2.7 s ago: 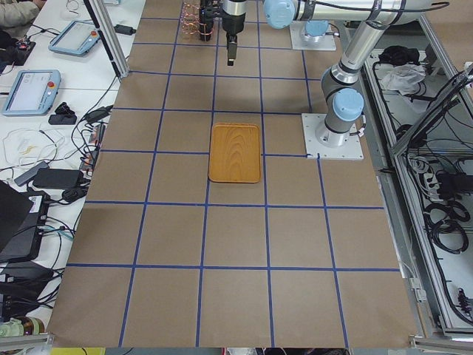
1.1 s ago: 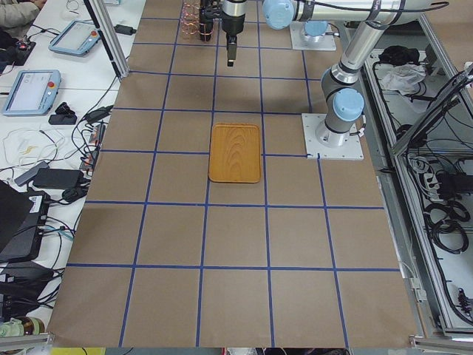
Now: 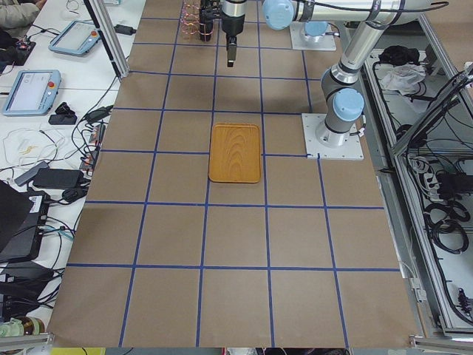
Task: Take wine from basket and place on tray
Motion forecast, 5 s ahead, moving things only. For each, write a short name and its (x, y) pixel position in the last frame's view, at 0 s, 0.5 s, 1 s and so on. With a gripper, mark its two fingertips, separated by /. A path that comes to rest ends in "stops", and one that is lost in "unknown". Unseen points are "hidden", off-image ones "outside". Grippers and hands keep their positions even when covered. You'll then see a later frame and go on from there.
dark wine bottle: hidden hidden hidden hidden hidden (234, 37) (235, 55) (238, 70) (239, 73) stops
robot's left gripper: (230, 67)/(229, 52) (230, 67)/(229, 53) (231, 68)/(230, 54) (231, 68)/(230, 54) (231, 69)/(231, 54) (232, 70)/(230, 56) (230, 78)/(227, 63) (230, 84)/(226, 69) (232, 85)/(227, 70) stops
robot's right gripper: outside outside outside outside outside outside (238, 38)/(240, 34) (240, 51)/(242, 47) (241, 54)/(243, 49) (240, 56)/(243, 48) (228, 32)/(232, 22)

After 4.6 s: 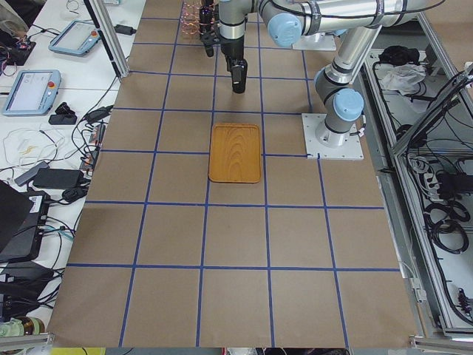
robot's left gripper: (235, 88)/(230, 72) (234, 86)/(229, 70) (234, 67)/(234, 53) (241, 50)/(243, 37) (242, 50)/(244, 37) (239, 56)/(241, 43) (239, 61)/(241, 49) (239, 61)/(241, 52) stops
robot's right gripper: (238, 54)/(242, 45) (227, 21)/(230, 11) outside outside outside stops

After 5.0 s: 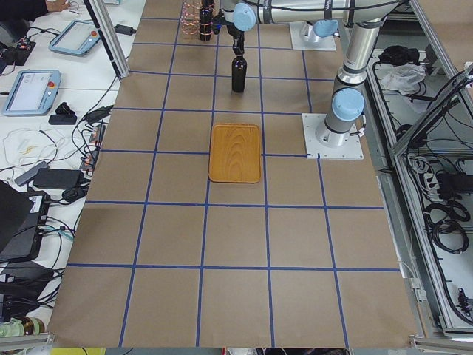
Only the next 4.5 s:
dark wine bottle: (239, 72) (229, 81) (224, 95) (230, 121) (232, 127) (233, 132) (235, 136) stops
robot's left gripper: (241, 60)/(242, 55) (231, 60)/(232, 55) (225, 81)/(226, 75) (231, 110)/(232, 103) (234, 122)/(235, 116) (234, 125)/(235, 119) (232, 125)/(233, 117) (228, 117)/(229, 101) (218, 85)/(215, 71) (217, 62)/(217, 46)

